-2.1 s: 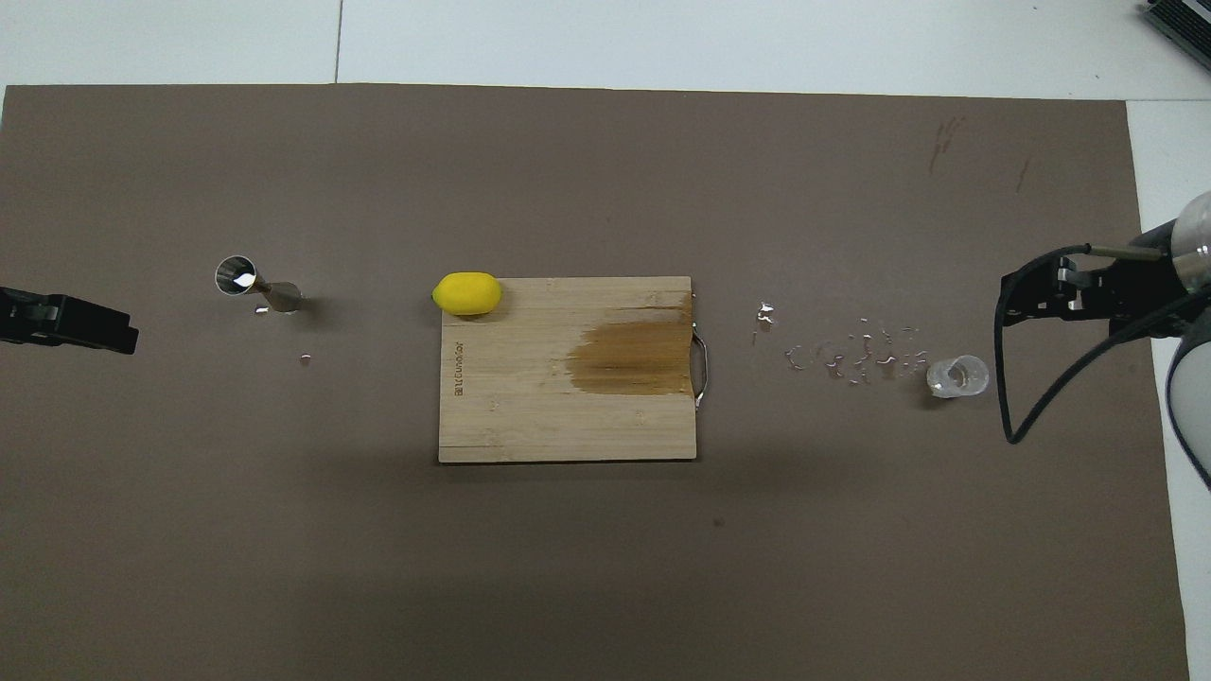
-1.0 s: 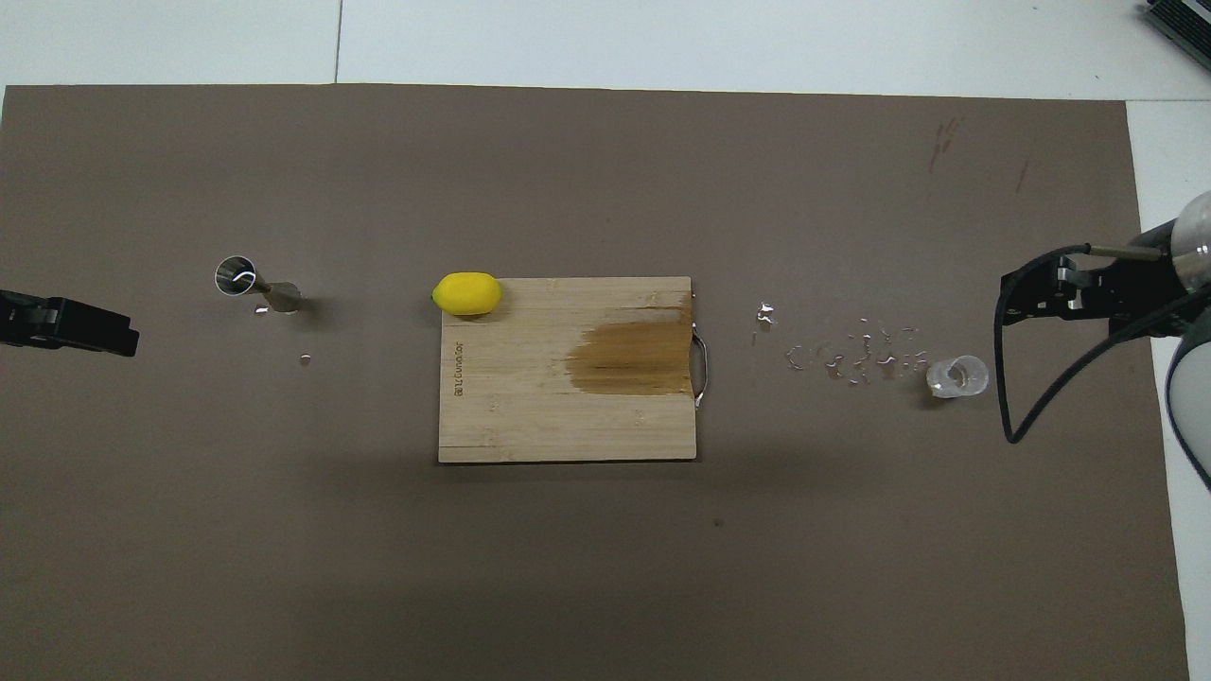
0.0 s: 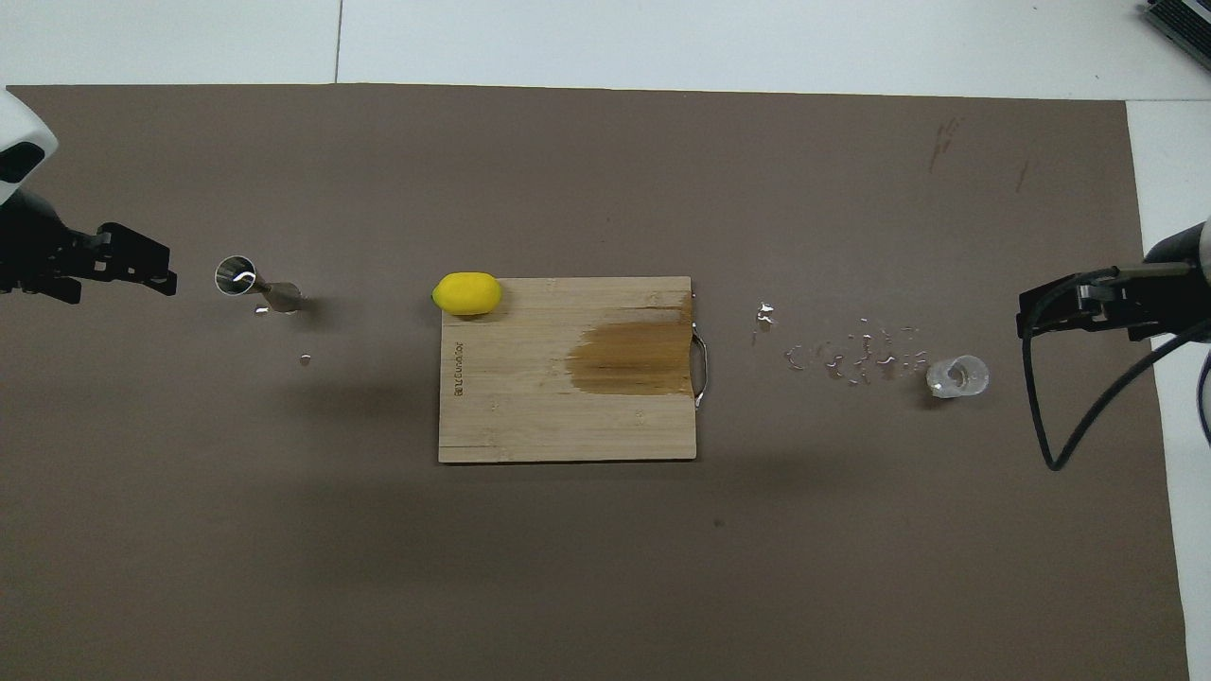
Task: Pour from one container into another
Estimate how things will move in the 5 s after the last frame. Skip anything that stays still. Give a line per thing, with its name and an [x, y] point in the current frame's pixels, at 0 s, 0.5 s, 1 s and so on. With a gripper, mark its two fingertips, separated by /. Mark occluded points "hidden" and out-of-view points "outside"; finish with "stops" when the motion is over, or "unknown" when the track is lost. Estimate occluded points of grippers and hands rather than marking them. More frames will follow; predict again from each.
metal jigger: [255, 286] [255, 286] [255, 286] [255, 286] [255, 286] [255, 286] [255, 285] [256, 283] [275, 273] [354, 224] [515, 259]
robot's left gripper: [168, 283]/[79, 293] [195, 257]/[150, 328] [154, 212]/[179, 289] [189, 248]/[221, 308] [203, 236]/[239, 293] [209, 242]/[245, 297] [215, 244]/[248, 292] [231, 253]/[251, 281] [241, 244]/[260, 272] [329, 188]/[348, 223] [520, 229]/[545, 262]
robot's right gripper: [1129, 327]/[1024, 325] [1133, 340]/[1025, 339] [1137, 343]/[1029, 336] [1144, 345]/[1036, 324] [1142, 351]/[1035, 319] [1138, 355]/[1034, 317] [1138, 356]/[1035, 318] [1138, 356]/[1035, 317] [1148, 364]/[1060, 302] [1100, 383]/[1058, 300] [1065, 395]/[1049, 319]

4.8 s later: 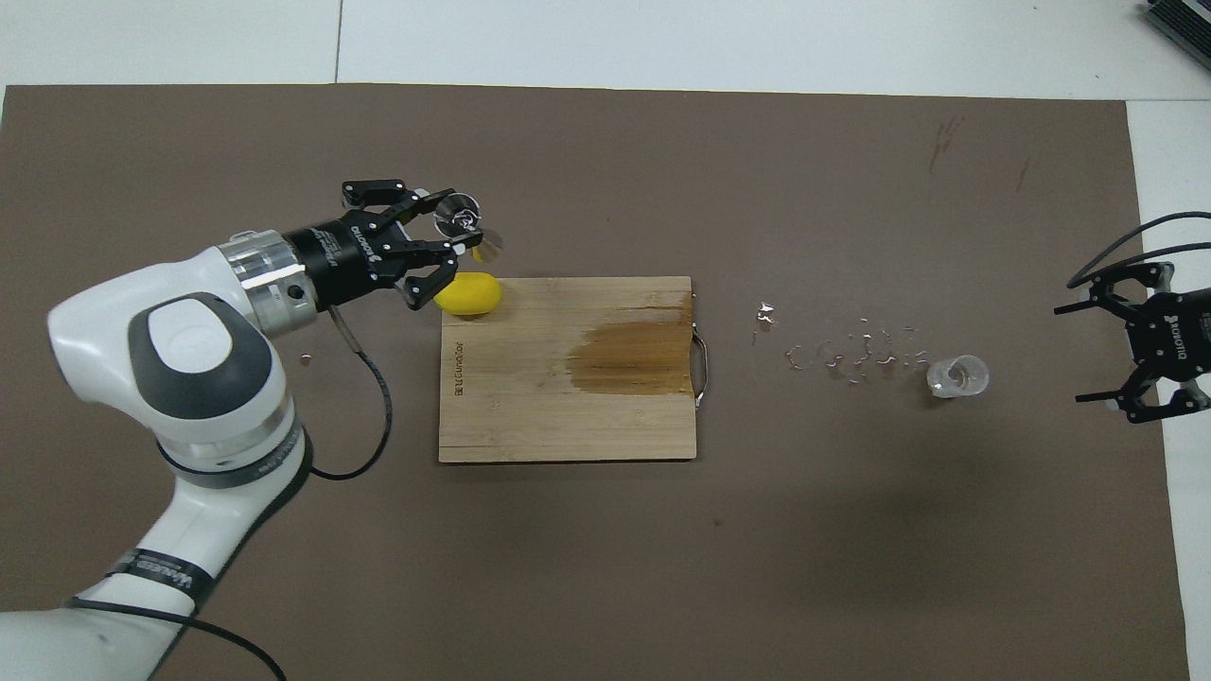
metal jigger: [467, 225] [600, 320] [647, 340] [650, 337] [650, 335] [645, 337] stops
clear plastic cup: [957, 376] [957, 376] [957, 376] [957, 376] [957, 376] [957, 376] [959, 371] [939, 351] [881, 332] [770, 315] [720, 291]
robot's left gripper: [459, 197]/[482, 230] [598, 299]/[623, 331] [640, 318]/[665, 352] [645, 309]/[669, 341] [643, 312]/[667, 344] [627, 302]/[670, 359] [597, 260]/[649, 324] [404, 150]/[456, 220] [188, 87]/[239, 171] [110, 83]/[129, 176] [71, 156]/[26, 229]
robot's right gripper: [1081, 393]/[1060, 313] [1024, 384]/[1018, 313] [1001, 402]/[1004, 337] [970, 406]/[980, 344] [954, 401]/[966, 339] [950, 400]/[962, 338] [936, 390]/[945, 344] [931, 371]/[937, 336] [839, 349]/[843, 311] [753, 337]/[757, 299] [714, 316]/[717, 276]

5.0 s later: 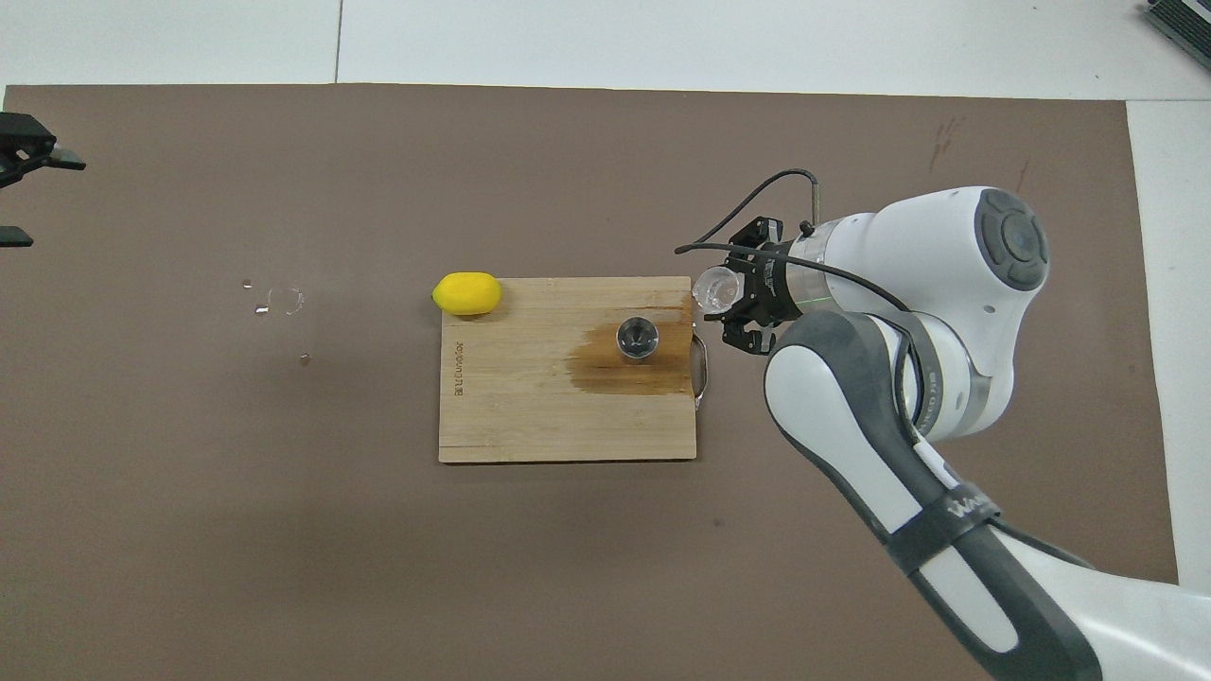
clear plastic cup: [717, 289] [681, 303] [668, 310] [660, 314] hidden hidden hidden [644, 326] [655, 323] [686, 319] [780, 312]
robot's left gripper: [69, 162]/[21, 232] [83, 281]/outside [96, 348]/outside stops
robot's right gripper: [713, 315]/[715, 276] [683, 324]/[681, 284] [680, 333]/[673, 293] [675, 335]/[663, 297] [674, 334]/[658, 297] [673, 333]/[654, 297] [667, 333]/[651, 296] [662, 338]/[649, 299] [667, 338]/[658, 298] [709, 333]/[707, 294] [774, 340]/[775, 303]

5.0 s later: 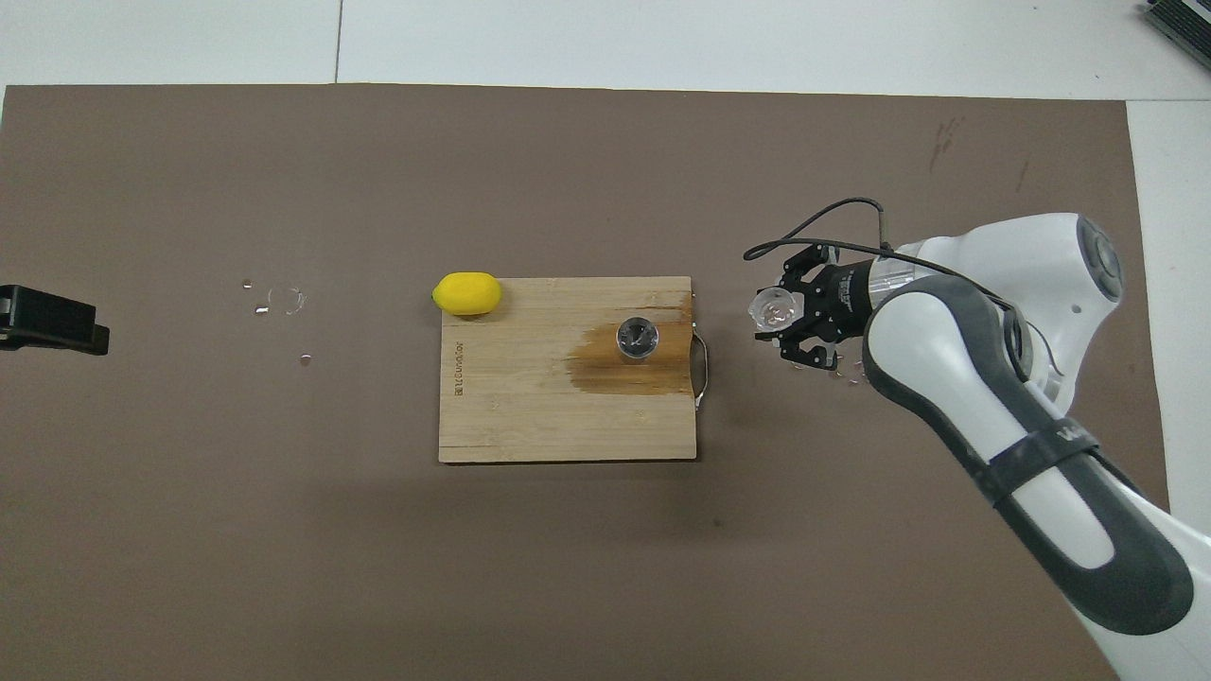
clear plastic cup: [774, 310] [846, 335] [914, 358] [974, 361] [981, 363] [986, 369] stops
robot's right gripper: [769, 338]/[770, 301] [823, 358]/[823, 321] [887, 376]/[885, 340] [954, 381]/[950, 345] [965, 380]/[960, 344] [970, 388]/[965, 353] [996, 402]/[984, 342] [1066, 402]/[1042, 334] [1065, 383]/[999, 346] [1045, 322]/[964, 299] [1138, 286]/[1037, 264]

